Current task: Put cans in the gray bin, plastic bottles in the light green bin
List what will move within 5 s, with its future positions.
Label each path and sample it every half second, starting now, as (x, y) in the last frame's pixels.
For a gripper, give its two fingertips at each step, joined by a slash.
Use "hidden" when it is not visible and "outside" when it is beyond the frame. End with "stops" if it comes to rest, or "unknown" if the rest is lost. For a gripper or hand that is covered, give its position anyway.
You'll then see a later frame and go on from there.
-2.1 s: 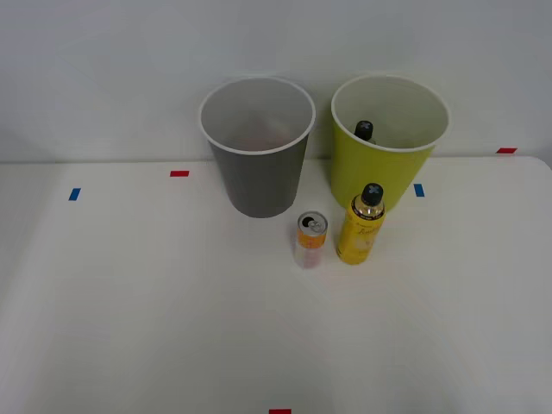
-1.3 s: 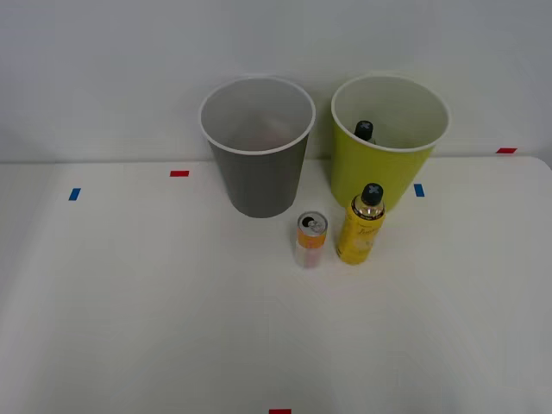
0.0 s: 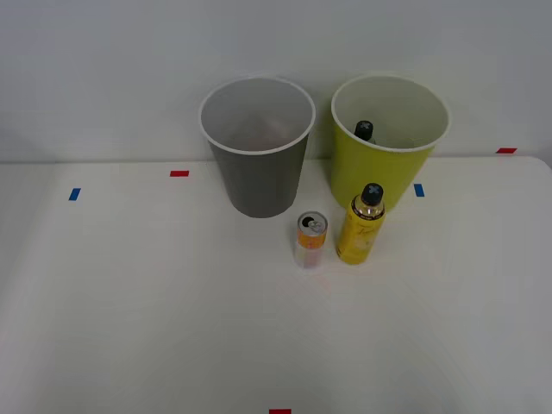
black gripper with blue fingers: outside outside outside outside outside outside (449, 364)/(524, 356) (408, 308)/(475, 299) (386, 276)/(448, 267) (364, 258)/(423, 247) (344, 234)/(400, 221)

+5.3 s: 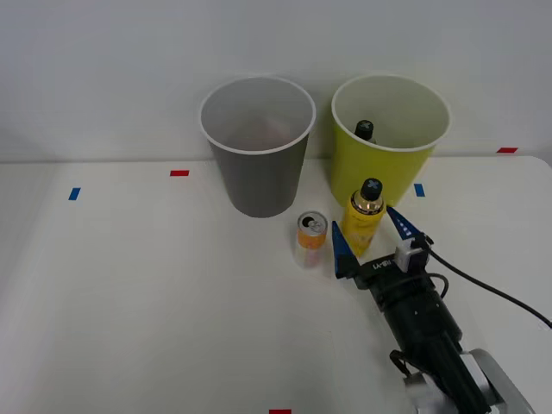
yellow plastic bottle with black cap: (361, 221) (361, 221) (361, 221) (362, 221) (363, 223) (387, 226) (411, 229) (422, 172) (431, 106) (441, 64) (444, 44)
black gripper with blue fingers: (334, 222)/(388, 207) (332, 216)/(386, 202) (329, 211)/(385, 198) (342, 209)/(380, 205) (348, 211)/(379, 207) (369, 212)/(401, 211) (391, 213)/(423, 215) (402, 154)/(434, 160) (410, 86)/(443, 96) (424, 38)/(457, 49) (430, 19)/(461, 28)

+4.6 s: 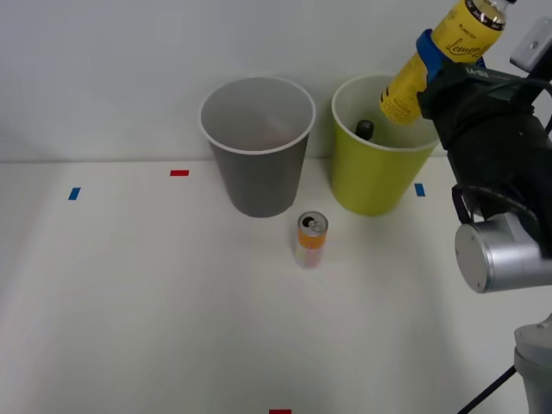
yellow plastic bottle with black cap: (443, 57) (445, 42) (450, 31) (410, 80) (369, 128) (363, 137) stops
black gripper with blue fingers: (428, 30)/(460, 41) (431, 17)/(462, 25) (434, 9)/(464, 17) (425, 7)/(469, 20) (415, 4)/(474, 22) (415, 5)/(475, 24) (427, 21)/(488, 37) (439, 88)/(500, 105) (464, 183)/(529, 191) (477, 286)/(550, 290) (486, 359)/(550, 361)

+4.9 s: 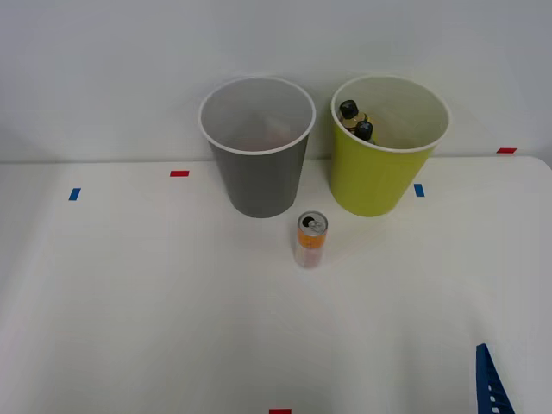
black gripper with blue fingers: (482, 345)/(550, 348) (496, 393)/(550, 394) (489, 408)/(550, 408) (493, 409)/(550, 409) (498, 410)/(550, 410) (497, 410)/(550, 410) (496, 411)/(550, 411) (495, 411)/(550, 411) outside outside outside

